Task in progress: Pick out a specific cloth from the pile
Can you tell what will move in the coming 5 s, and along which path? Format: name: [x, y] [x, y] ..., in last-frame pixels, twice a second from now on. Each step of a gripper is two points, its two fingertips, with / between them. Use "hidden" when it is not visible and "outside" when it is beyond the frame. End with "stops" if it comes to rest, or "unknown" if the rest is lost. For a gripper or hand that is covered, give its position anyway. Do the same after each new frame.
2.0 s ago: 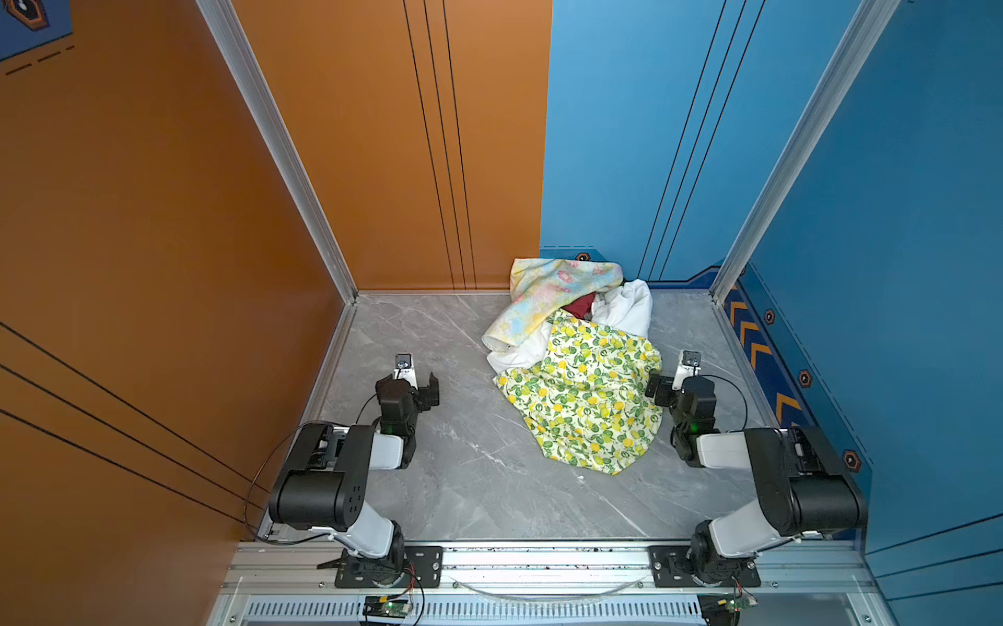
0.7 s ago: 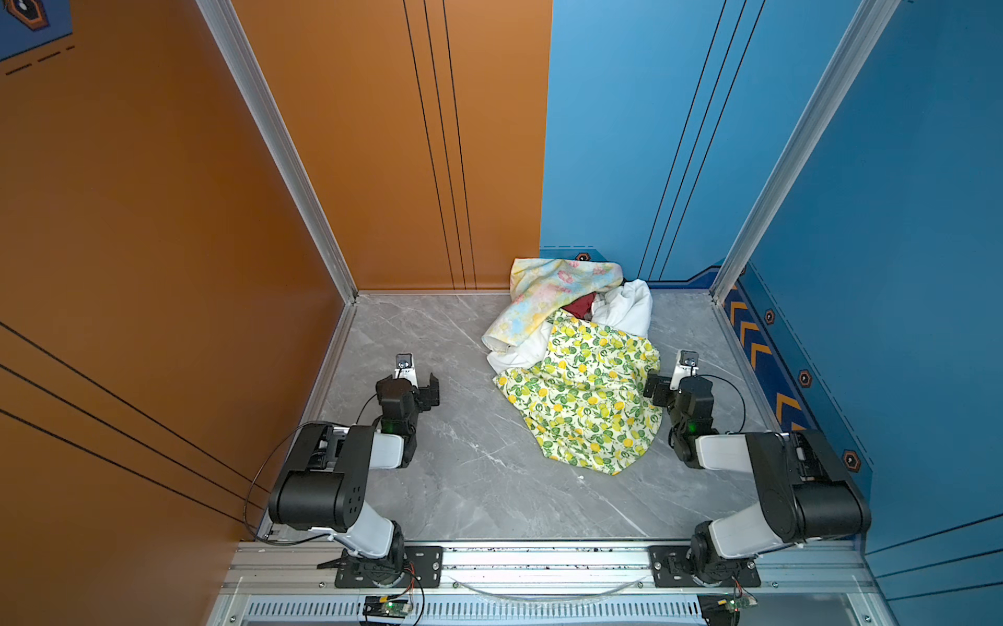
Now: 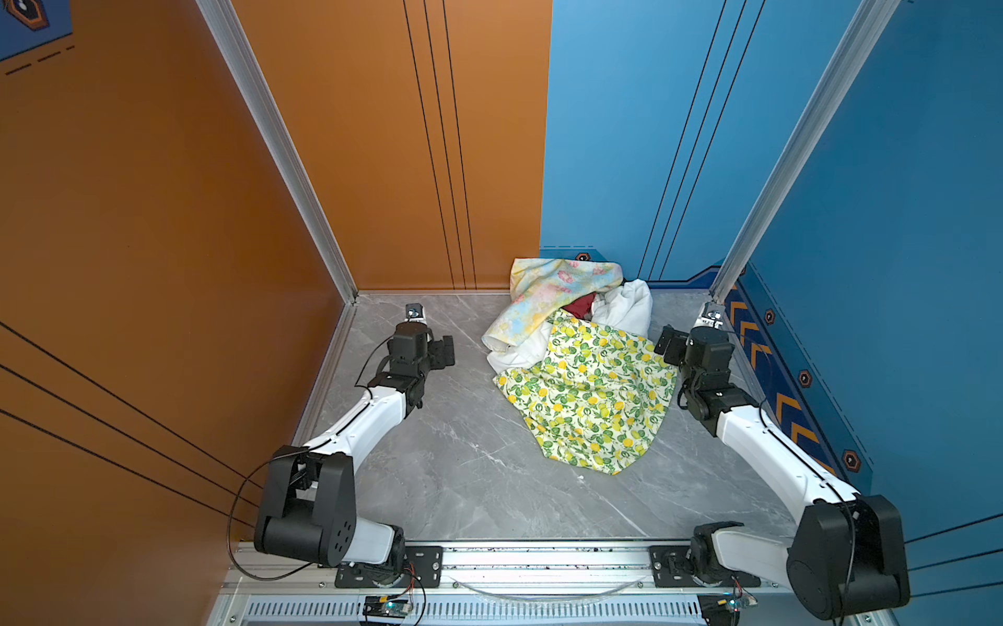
red cloth: [580, 305] [580, 305] [580, 305] [580, 305] [580, 305] [579, 304] [578, 302] [581, 275] [591, 249] [602, 244] [600, 283]
left gripper: [448, 336]/[406, 336] [495, 352]/[459, 343] [530, 368]/[495, 354] [530, 368]/[495, 354] [527, 365]/[492, 352] [523, 362]/[488, 351] [519, 360]/[484, 349] [506, 352]/[472, 343] [501, 347]/[465, 340] [521, 331]/[486, 324] [563, 312]/[536, 303]
right gripper: [663, 327]/[700, 336] [608, 307]/[643, 307] [589, 307]/[617, 302] [581, 307]/[608, 299] [575, 302]/[597, 296] [577, 294]/[593, 290] [580, 286]/[589, 285] [596, 235]/[605, 233] [603, 205]/[613, 203] [623, 184]/[632, 184] [619, 222]/[628, 220]

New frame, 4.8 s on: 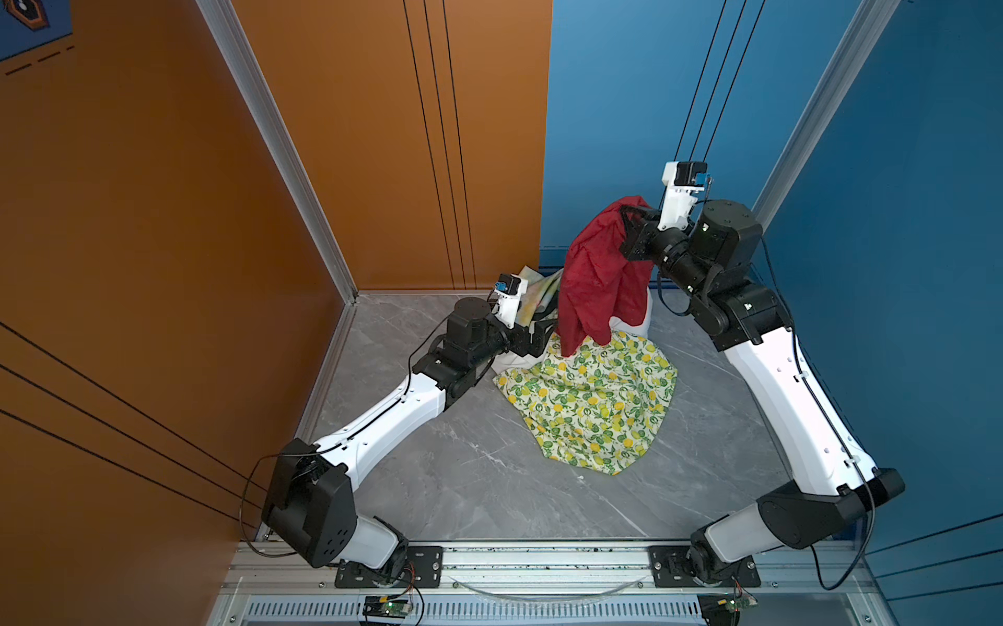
red cloth: [603, 275] [596, 293] [580, 297] [535, 282] [477, 302] [421, 350] [387, 383] stops
left gripper: [553, 321]/[520, 310] [577, 300]/[558, 292] [571, 284]/[559, 278] [523, 266]/[512, 263] [466, 286]/[455, 284] [415, 331]/[405, 331] [386, 365]/[377, 367] [392, 376]/[381, 377] [395, 369]/[377, 375] [399, 351]/[367, 362] [406, 330]/[367, 341]
right gripper: [622, 210]/[632, 208] [614, 240]/[624, 237] [606, 265]/[617, 262] [585, 289]/[609, 283] [569, 316]/[601, 306] [561, 343]/[595, 331] [564, 362]/[599, 348] [583, 362]/[619, 351] [601, 353]/[638, 345] [615, 343]/[655, 338] [628, 337]/[669, 335]

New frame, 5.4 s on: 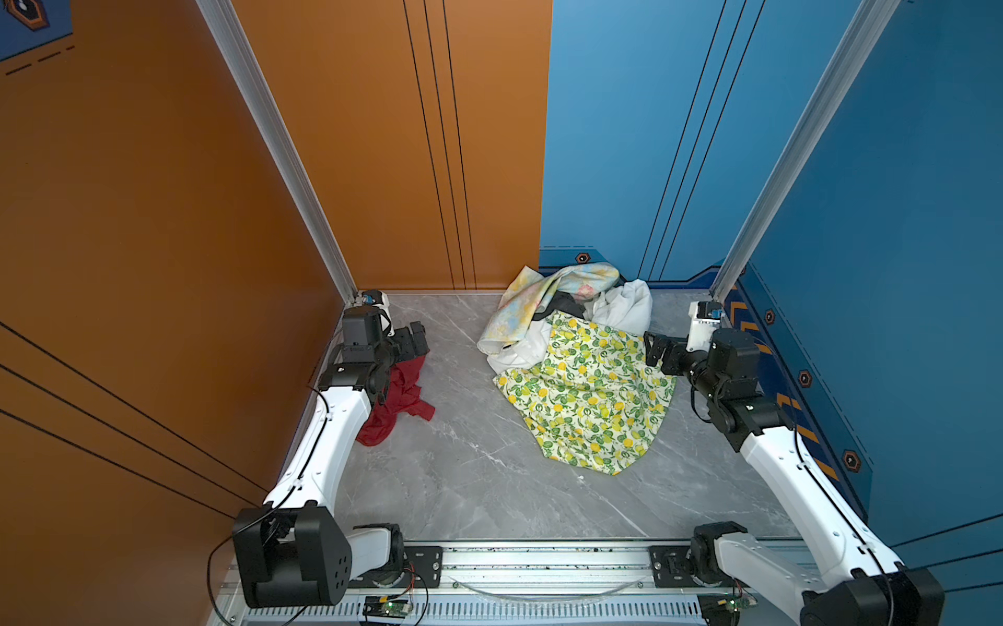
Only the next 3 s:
left gripper: [418, 324]/[376, 330] [418, 347]/[378, 353] [418, 365]/[379, 371] [418, 368]/[379, 374] [422, 370]/[383, 375] stops
right gripper: [646, 333]/[686, 335] [656, 350]/[695, 354] [663, 364]/[701, 370] [658, 368]/[696, 374] [653, 373]/[689, 379] stops

